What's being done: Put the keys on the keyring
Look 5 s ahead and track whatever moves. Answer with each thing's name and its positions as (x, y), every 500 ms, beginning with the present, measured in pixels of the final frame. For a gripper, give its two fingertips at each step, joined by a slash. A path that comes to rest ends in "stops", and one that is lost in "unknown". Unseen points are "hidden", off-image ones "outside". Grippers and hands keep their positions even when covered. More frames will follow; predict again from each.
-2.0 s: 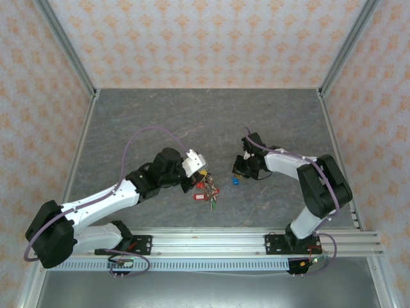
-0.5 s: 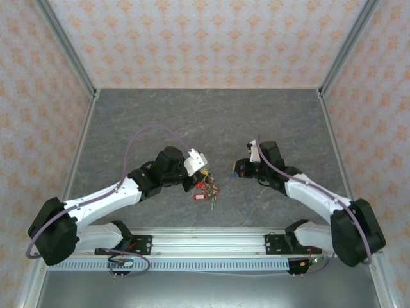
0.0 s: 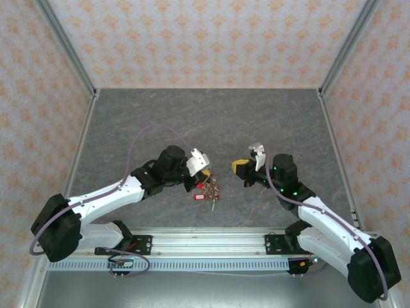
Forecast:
robot's right gripper: (233, 164)/(233, 164) (229, 167)/(229, 167) (223, 171)/(223, 171) (217, 175)/(217, 175) (216, 172)/(216, 172) (216, 169)/(216, 169) (216, 169)/(216, 169) (217, 168)/(217, 168) (219, 168)/(219, 168) (224, 175)/(226, 171) (223, 180)/(224, 177)

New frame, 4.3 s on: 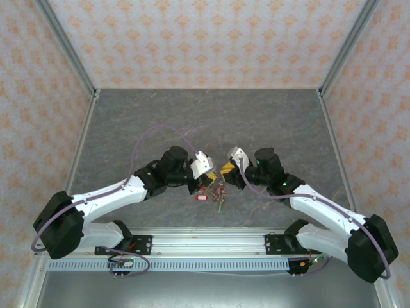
robot's right gripper: (221, 172)/(223, 169) (224, 179)/(226, 176) (220, 179)/(221, 175) (219, 178)/(219, 176) (218, 178)/(219, 176) (217, 179)/(218, 175) (219, 179)/(220, 172) (218, 180)/(219, 176) (219, 179)/(219, 179) (219, 180)/(219, 180) (221, 179)/(222, 177)

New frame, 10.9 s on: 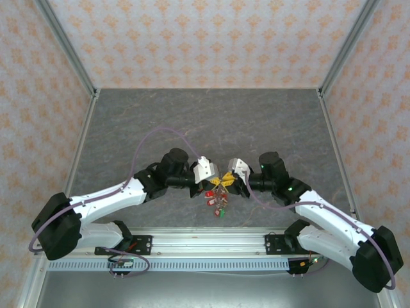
robot's left gripper: (220, 182)/(220, 182) (220, 180)/(220, 181) (219, 176)/(219, 179) (218, 176)/(219, 179) (218, 176)/(218, 179) (209, 164)/(211, 169) (176, 138)/(187, 142) (165, 137)/(187, 141) (198, 153)/(203, 159) (215, 172)/(216, 175) (221, 177)/(222, 181)

